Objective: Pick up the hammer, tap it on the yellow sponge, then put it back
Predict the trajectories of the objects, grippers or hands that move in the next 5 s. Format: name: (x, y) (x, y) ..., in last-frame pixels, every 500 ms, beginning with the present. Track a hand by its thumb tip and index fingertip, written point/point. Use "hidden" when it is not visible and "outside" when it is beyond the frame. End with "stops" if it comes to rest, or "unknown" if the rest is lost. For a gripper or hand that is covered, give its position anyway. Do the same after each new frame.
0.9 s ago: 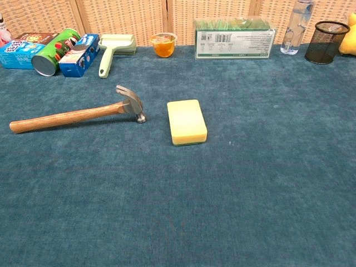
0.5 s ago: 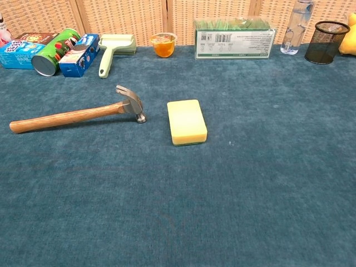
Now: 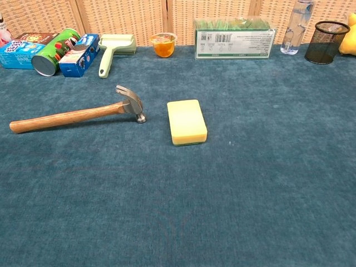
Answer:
claw hammer with wooden handle: (83, 113) (83, 113) (83, 113) (84, 113) (81, 105) (77, 68) (84, 60) (95, 78) (103, 101) (110, 88) (98, 69)
five-fingered robot hand: outside (61, 121)/(78, 97) (79, 123)/(95, 101) (99, 122)/(108, 114) (114, 109)/(118, 106) (114, 71)/(118, 73) (126, 61)/(131, 64) (143, 81)/(147, 84) (151, 111)/(154, 114) (159, 99)/(161, 102) (146, 83)/(149, 86)

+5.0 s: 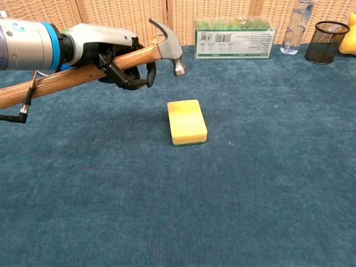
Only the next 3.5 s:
claw hammer with wooden handle: (98, 69) (109, 103) (125, 86) (102, 59) (70, 79) (58, 103) (67, 122) (66, 123)
five-fingered robot hand: (146, 83)/(149, 86) (145, 122)/(147, 123) (151, 105)/(155, 106) (122, 78)/(125, 80) (94, 96)/(98, 98) (81, 117)/(93, 104) (79, 126)/(105, 84) (67, 117)/(96, 62)

